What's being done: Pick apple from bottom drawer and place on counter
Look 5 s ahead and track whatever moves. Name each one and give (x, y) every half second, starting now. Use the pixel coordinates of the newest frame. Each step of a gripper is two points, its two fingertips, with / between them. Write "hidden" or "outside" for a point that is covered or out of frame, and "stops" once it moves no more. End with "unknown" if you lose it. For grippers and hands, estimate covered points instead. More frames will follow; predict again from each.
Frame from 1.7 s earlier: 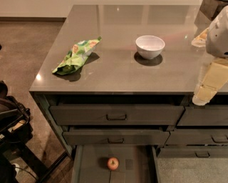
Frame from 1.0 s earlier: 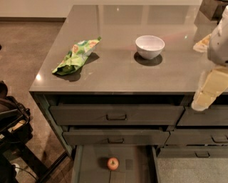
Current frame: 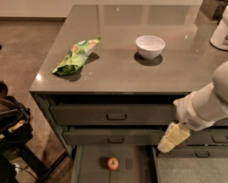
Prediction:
robot gripper: (174, 103)/(161, 150) (175, 107)/(159, 153) (167, 128)/(145, 168) (159, 147)/(131, 180) (158, 147)/(130, 181) (154, 147)/(128, 181) (144, 145)/(121, 179) (138, 150)/(117, 182) (136, 152)/(113, 182) (134, 153)/(111, 182) (130, 157)/(108, 182)

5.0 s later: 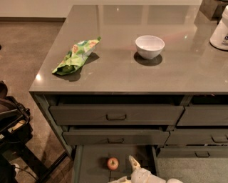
robot gripper: (130, 157)/(108, 182) (130, 159)/(108, 182) (129, 161)/(108, 182) (128, 160)/(107, 182) (129, 159)/(109, 182) (131, 156)/(111, 178) (128, 154)/(110, 176) (125, 153)/(108, 175) (124, 153)/(107, 176) (122, 154)/(106, 177) (121, 154)/(104, 176)

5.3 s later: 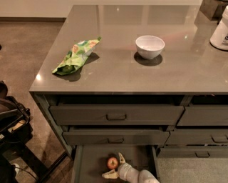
red apple: (113, 164) (112, 164) (110, 164) (110, 164) (110, 164) (113, 164) (121, 165) (129, 162) (130, 161) (139, 160) (143, 159)
robot gripper: (120, 153)/(103, 175) (117, 154)/(101, 173) (113, 156)/(103, 167) (112, 156)/(103, 167) (112, 157)/(103, 167) (115, 157)/(106, 167) (124, 158)/(114, 167) (132, 155)/(121, 164) (132, 154)/(122, 163) (141, 152)/(131, 164) (144, 150)/(134, 163)

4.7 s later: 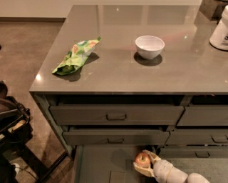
red apple: (142, 160) (143, 159) (143, 155) (142, 150) (142, 146) (145, 129) (148, 113) (150, 101) (151, 96) (150, 79) (142, 63)
robot gripper: (144, 151)/(134, 164) (144, 149)/(134, 162) (143, 145)/(134, 159) (142, 140)/(133, 156) (141, 135)/(132, 153) (143, 117)/(134, 138) (145, 99)/(136, 122) (147, 87)/(138, 112) (148, 82)/(139, 107) (146, 66)/(139, 89) (138, 51)/(132, 73)

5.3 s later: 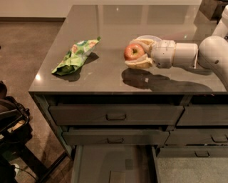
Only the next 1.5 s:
red apple: (134, 53) (135, 53) (129, 57) (123, 60)
robot gripper: (131, 42)/(126, 63) (131, 42)/(126, 63) (136, 37)/(128, 70) (141, 31)/(129, 76)

